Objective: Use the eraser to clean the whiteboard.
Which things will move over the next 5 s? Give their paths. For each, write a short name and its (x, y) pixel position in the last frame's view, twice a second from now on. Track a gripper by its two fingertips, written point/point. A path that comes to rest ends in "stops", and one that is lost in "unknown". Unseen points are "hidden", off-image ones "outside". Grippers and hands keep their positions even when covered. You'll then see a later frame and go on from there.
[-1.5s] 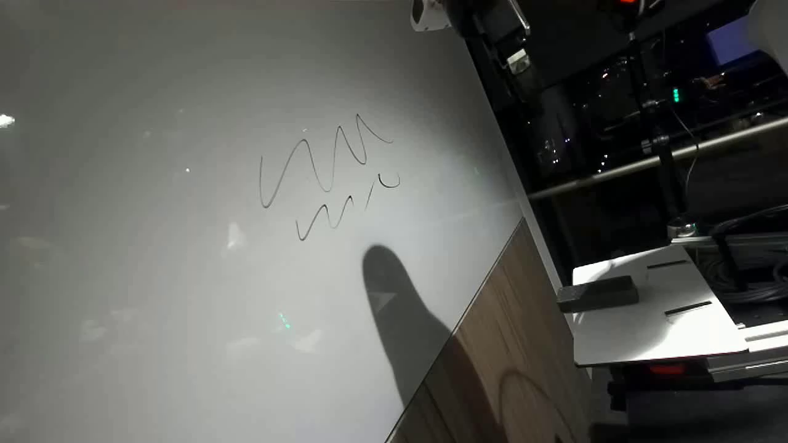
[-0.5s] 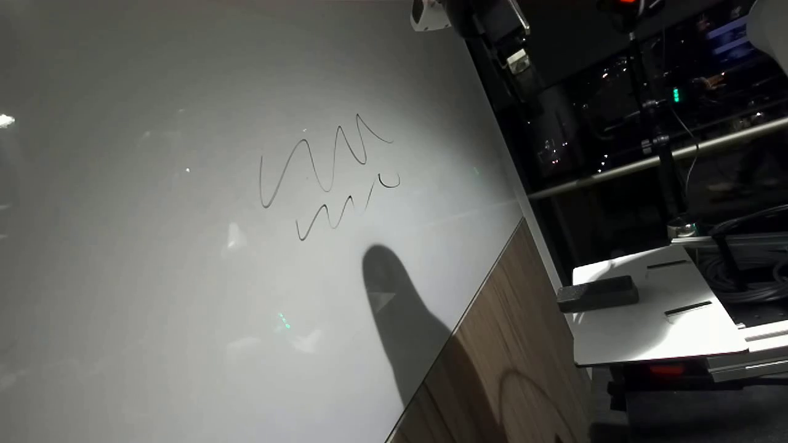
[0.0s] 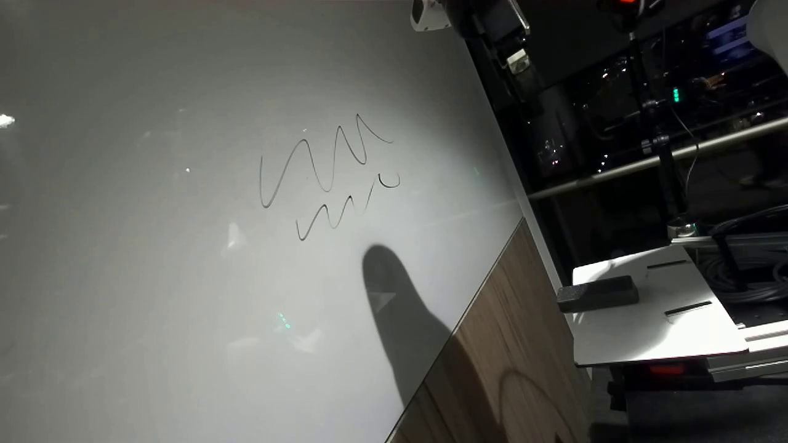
gripper: (536, 118)/(536, 100) (536, 118)/(536, 100) (536, 119)/(536, 101) (530, 139)/(534, 136) (521, 167)/(523, 177) (534, 206)/(532, 223) (561, 238)/(559, 258) (577, 257)/(578, 280) (595, 268)/(597, 294) (595, 264)/(599, 290) (593, 261)/(595, 287)

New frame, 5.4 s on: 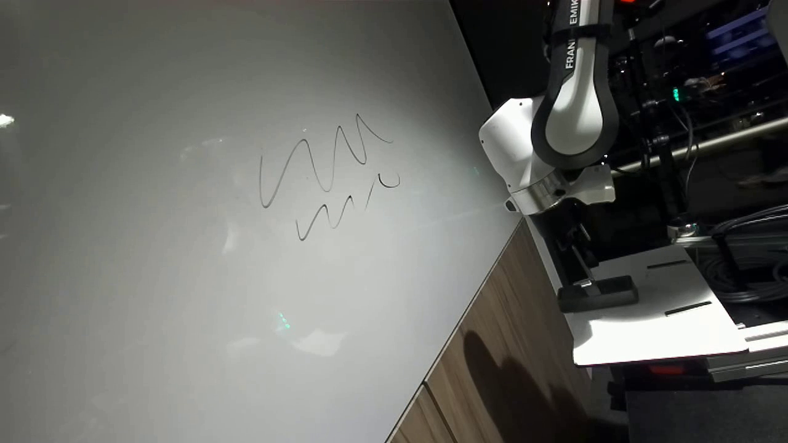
black whiteboard eraser: (597, 294) (595, 293) (586, 290) (557, 271) (449, 193) (354, 135) (314, 156) (275, 177) (273, 184) (323, 155) (377, 120)
gripper: (593, 267)/(595, 293) (596, 278)/(599, 304) (593, 287)/(595, 303) (567, 268)/(568, 282) (462, 186)/(460, 199) (349, 115)/(340, 125) (287, 146)/(274, 158) (279, 168)/(264, 181) (282, 180)/(267, 194) (336, 150)/(324, 162) (392, 111)/(382, 121)

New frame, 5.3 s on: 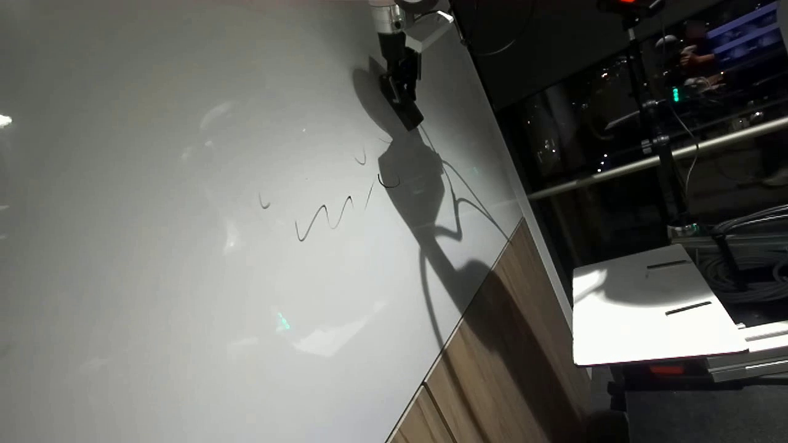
black whiteboard eraser: (403, 105) (391, 118) (377, 130) (363, 136) (334, 156) (296, 182) (267, 201) (265, 217) (304, 213) (362, 182) (399, 155)
gripper: (409, 100)/(400, 110) (399, 116)/(389, 126) (387, 126)/(378, 136) (373, 129)/(364, 140) (352, 146)/(343, 158) (310, 176)/(298, 190) (285, 196)/(270, 212) (284, 215)/(269, 233) (322, 208)/(310, 223) (375, 178)/(366, 191) (413, 146)/(405, 157)

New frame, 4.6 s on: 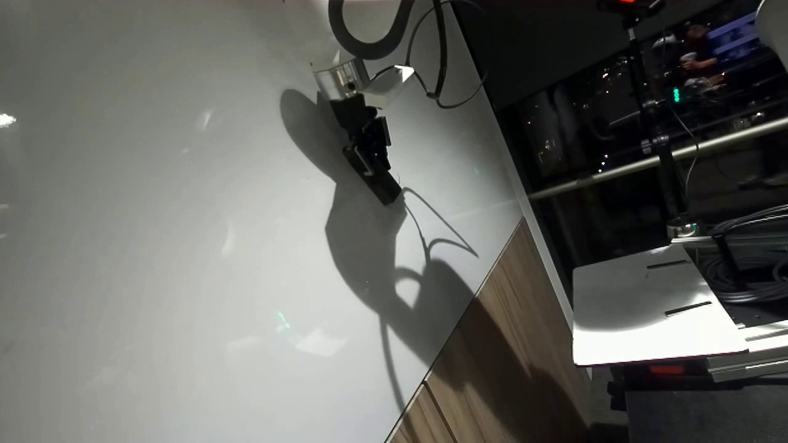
black whiteboard eraser: (373, 175) (405, 151) (396, 167) (373, 185) (345, 212) (396, 241) (511, 255) (577, 248) (643, 242) (649, 237) (637, 252)
gripper: (384, 171)/(376, 183) (416, 144)/(408, 155) (411, 160)/(402, 171) (384, 179)/(376, 192) (344, 197)/(335, 212) (402, 238)/(395, 255) (536, 241)/(536, 257) (636, 226)/(644, 239) (667, 223)/(677, 233) (648, 224)/(658, 234) (629, 228)/(638, 237)

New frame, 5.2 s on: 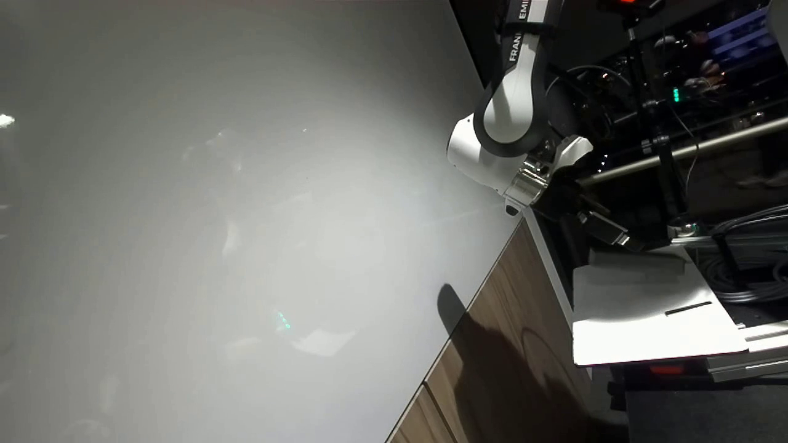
black whiteboard eraser: (637, 262) (639, 285) (639, 285) (639, 285) (639, 285) (639, 285) (639, 285) (638, 285) (637, 284) (634, 282) (609, 272)
gripper: (629, 234)/(640, 246) (611, 238)/(625, 255) (602, 246)/(618, 267) (582, 244)/(593, 268) (600, 249)/(609, 274) (618, 258)/(627, 284) (620, 261)/(626, 281) (617, 259)/(627, 284) (627, 265)/(640, 290) (631, 276)/(639, 291) (604, 264)/(612, 278)

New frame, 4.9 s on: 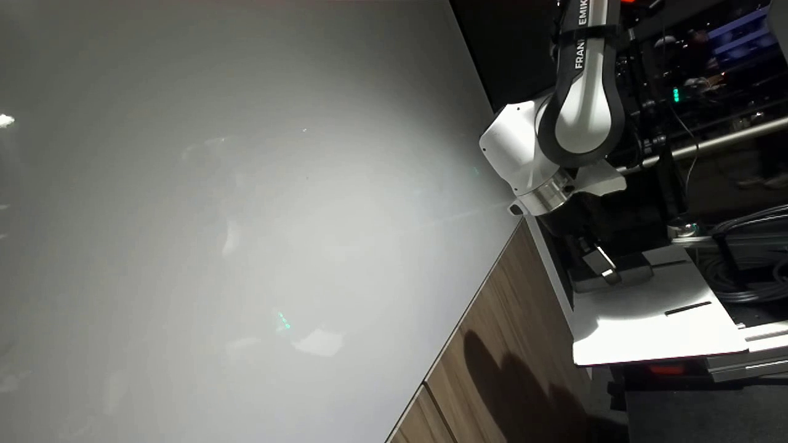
black whiteboard eraser: (611, 273) (596, 266) (581, 270) (591, 285) (590, 288) (585, 288) (586, 290) stops
gripper: (607, 266)/(615, 281) (593, 258)/(600, 272) (576, 262)/(582, 276) (588, 279)/(595, 294) (582, 282)/(589, 298) (579, 281)/(583, 297) (584, 283)/(587, 300) (587, 276)/(589, 304) (572, 262)/(575, 290) (551, 198)/(556, 222) (546, 155)/(550, 173)

